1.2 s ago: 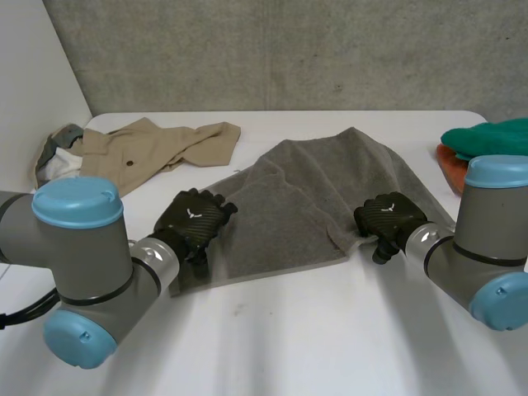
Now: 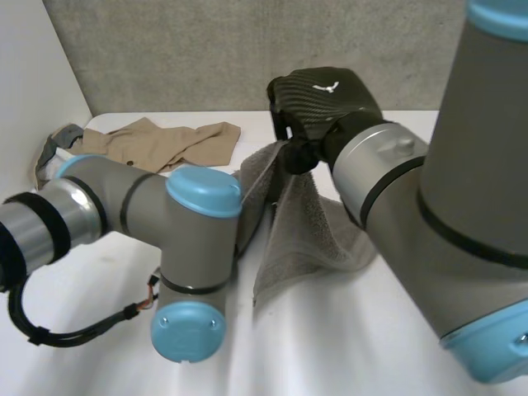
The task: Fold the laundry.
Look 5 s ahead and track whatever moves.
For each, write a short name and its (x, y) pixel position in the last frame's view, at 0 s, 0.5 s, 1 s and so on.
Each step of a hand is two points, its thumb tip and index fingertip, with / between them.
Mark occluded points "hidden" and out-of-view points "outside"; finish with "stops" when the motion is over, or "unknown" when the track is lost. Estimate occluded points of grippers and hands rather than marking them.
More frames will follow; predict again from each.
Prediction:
gray towel: (289, 221) (277, 203) (265, 184) (256, 169) (259, 170) (262, 172) (291, 221) (285, 21) (271, 187) (271, 185) (283, 233)
left black-gloved robot hand: (223, 247)/(231, 229) (201, 226)/(209, 208) (179, 204)/(187, 187) (161, 189)/(168, 172) (156, 199)/(164, 181) (151, 210)/(159, 190) (127, 262)/(148, 231) (82, 28)/(97, 15) (143, 229)/(153, 209) (119, 217)/(123, 196) (73, 297)/(104, 265)
right black-gloved robot hand: (290, 160)/(282, 139) (312, 177)/(303, 157) (334, 193)/(323, 175) (357, 207)/(346, 191) (383, 211)/(375, 194) (408, 215)/(403, 198) (487, 253)/(458, 241) (487, 30)/(474, 18) (417, 224)/(405, 207) (429, 216)/(419, 202) (501, 281)/(480, 273)

